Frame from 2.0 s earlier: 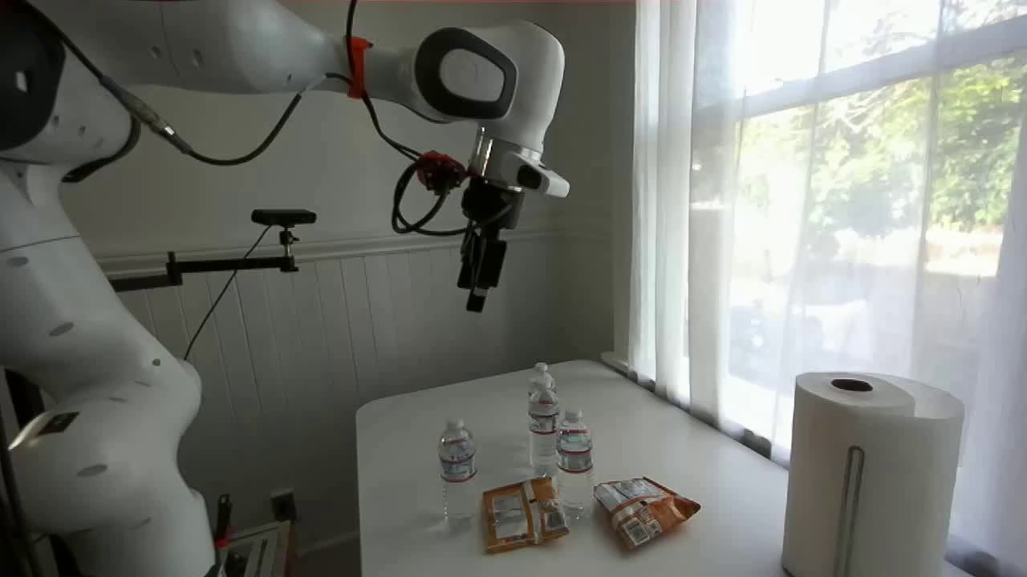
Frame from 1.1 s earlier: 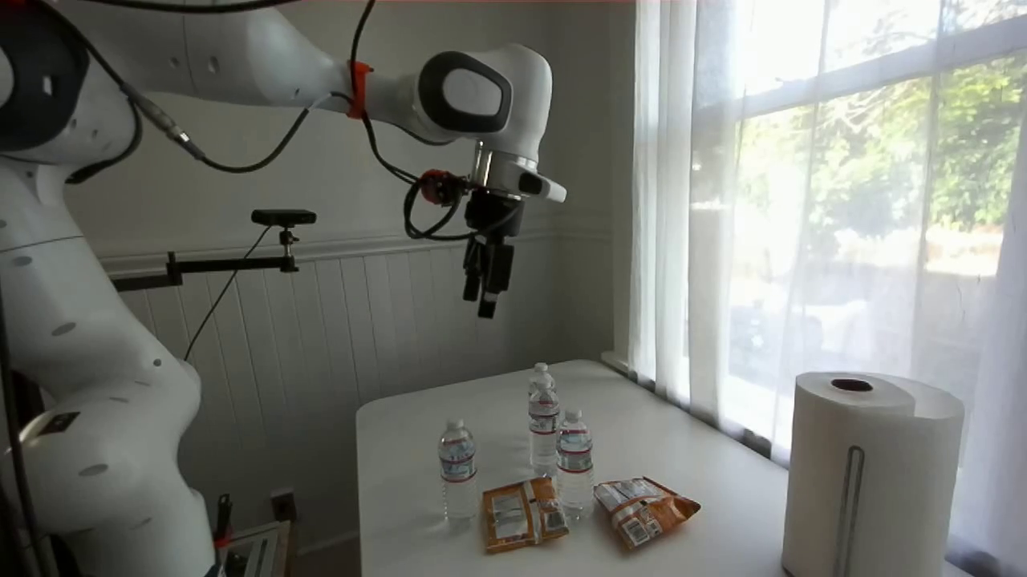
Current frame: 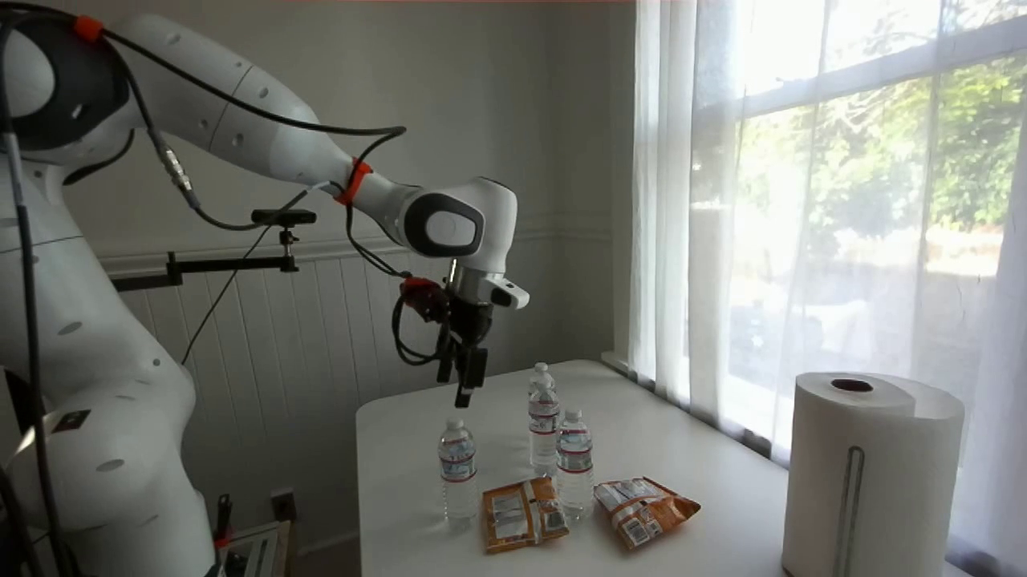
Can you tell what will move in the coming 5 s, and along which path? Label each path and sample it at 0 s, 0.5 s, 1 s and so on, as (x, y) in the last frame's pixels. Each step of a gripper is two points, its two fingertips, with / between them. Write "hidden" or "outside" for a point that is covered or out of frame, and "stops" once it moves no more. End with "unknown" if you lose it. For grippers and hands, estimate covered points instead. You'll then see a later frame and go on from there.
clear water bottle: (457, 474) (457, 474) (457, 474) (457, 474) (457, 474) (457, 474) (472, 473) (487, 472) (503, 474) (517, 494) (560, 522)
gripper: (461, 406)/(444, 384) (457, 420)/(437, 398) (458, 428)/(437, 408) (456, 432)/(445, 423) (455, 432)/(447, 425) (454, 430)/(446, 424) (472, 418)/(463, 412) (491, 412)/(483, 405) (492, 412)/(484, 405) (495, 427)/(488, 419) (541, 456)/(535, 444)

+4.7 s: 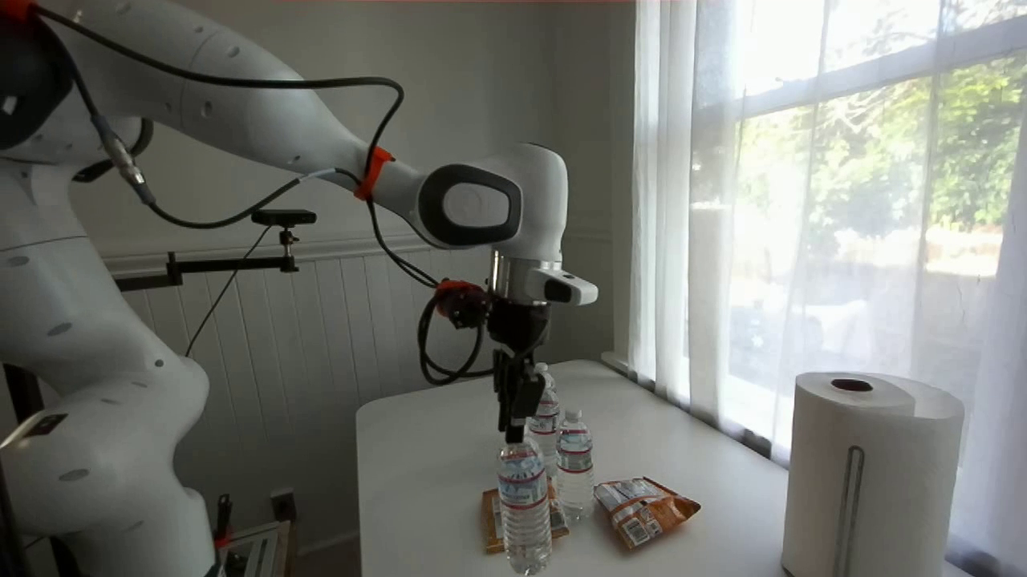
clear water bottle: (523, 503) (591, 538) (660, 572) hidden hidden hidden hidden hidden hidden hidden hidden
gripper: (512, 441)/(506, 431) (569, 473)/(563, 459) (644, 513)/(635, 494) (653, 532)/(644, 511) (654, 574)/(645, 550) outside/(687, 570) outside outside outside/(743, 531) (725, 526)/(687, 470) (607, 517)/(590, 472)

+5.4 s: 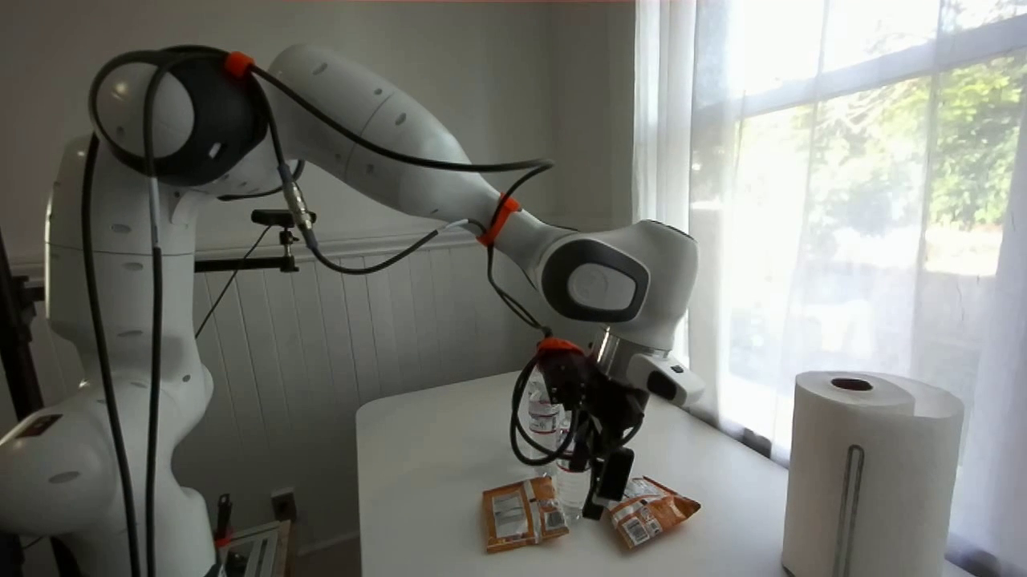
gripper: (590, 518)/(577, 475) (570, 511)/(557, 473) (513, 501)/(505, 470) (494, 501)/(486, 472) (493, 500)/(482, 472) (500, 501)/(485, 477) (508, 512)/(492, 487) (510, 520)/(498, 501) (508, 519)/(505, 514) (505, 520)/(504, 520) (502, 532)/(502, 532)

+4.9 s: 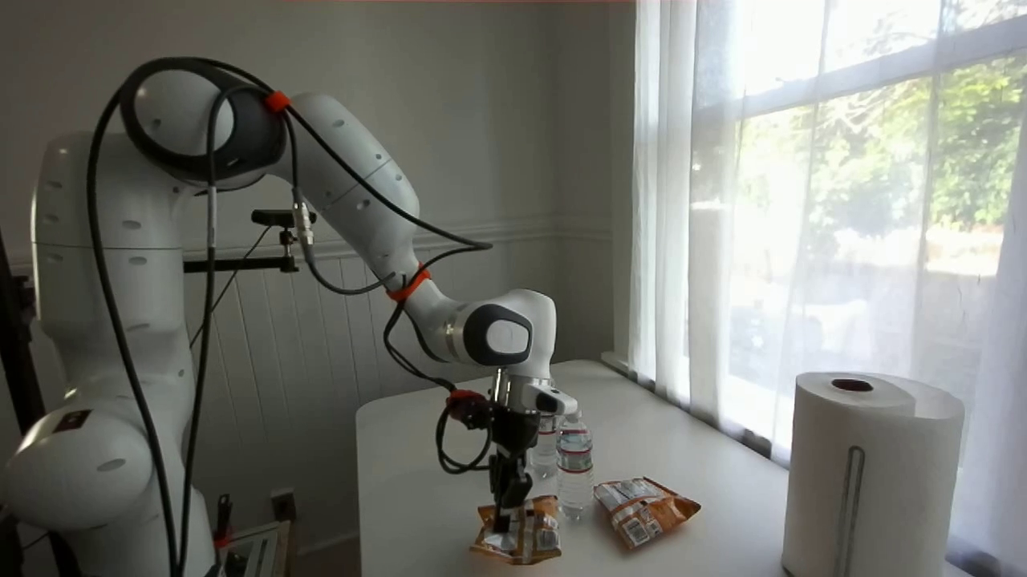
orange snack bag: (518, 530) (542, 543) (565, 555) (586, 565) (602, 568) (631, 574) hidden hidden hidden hidden hidden
gripper: (502, 529)/(501, 529) (526, 556)/(525, 555) outside outside outside outside outside outside outside outside outside/(664, 546)

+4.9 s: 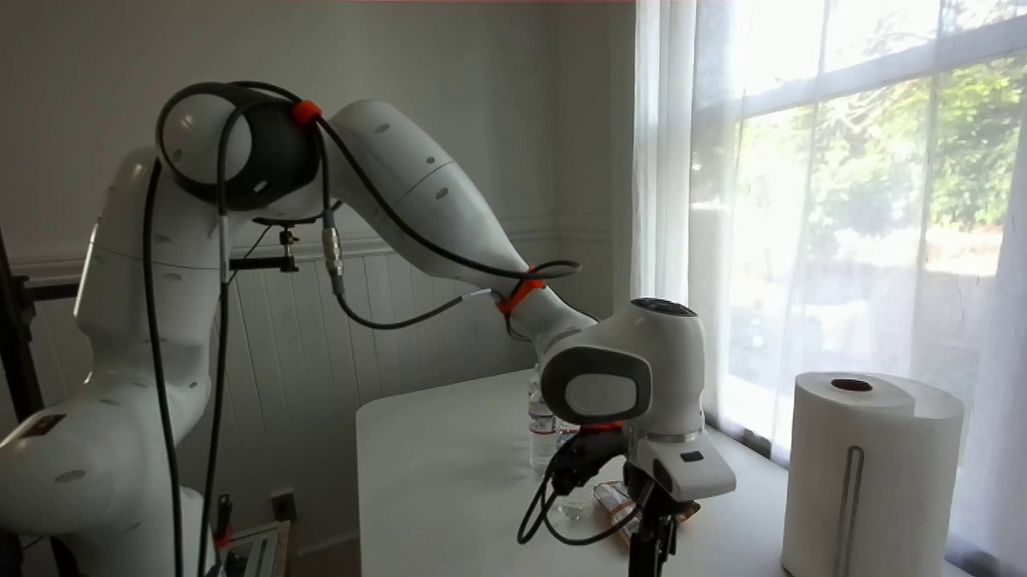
gripper: outside/(666, 556) (634, 532)/(637, 491) (619, 465)/(610, 433) (607, 428)/(591, 402) (593, 425)/(572, 399) (586, 424)/(562, 400) (581, 427)/(556, 404) (587, 430)/(560, 407) (591, 423)/(568, 406) (593, 421)/(562, 400) (580, 431)/(554, 413)

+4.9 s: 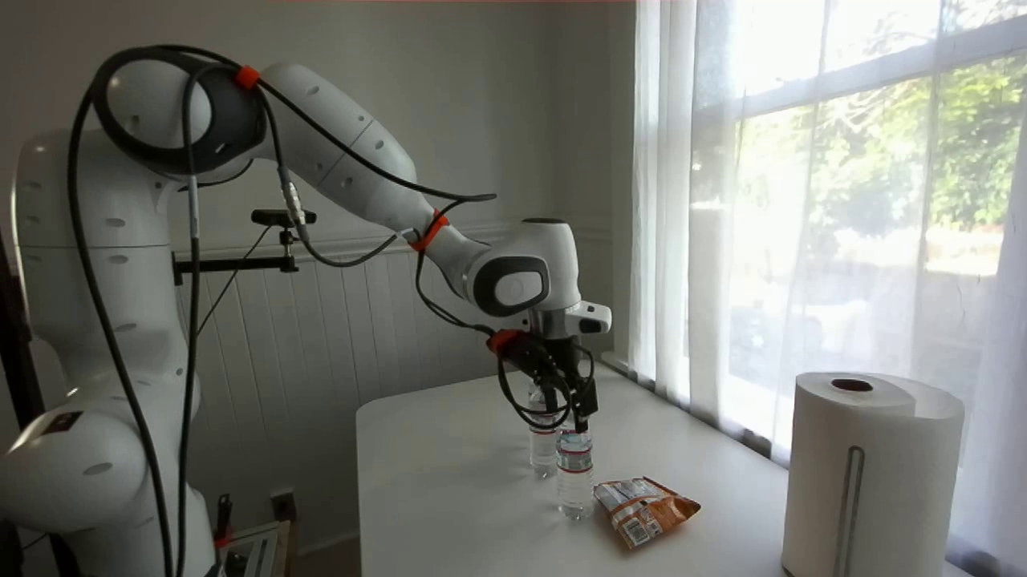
clear water bottle: (575, 466) (576, 465) (576, 462) (575, 472) (565, 497) (553, 527) (548, 554) (544, 575) hidden hidden hidden
gripper: (581, 430)/(553, 410) (580, 426)/(567, 416) (581, 425)/(569, 417) (581, 430)/(570, 422) (572, 452)/(562, 442) (560, 482)/(552, 469) (547, 533)/(539, 515) outside/(545, 566) outside outside outside

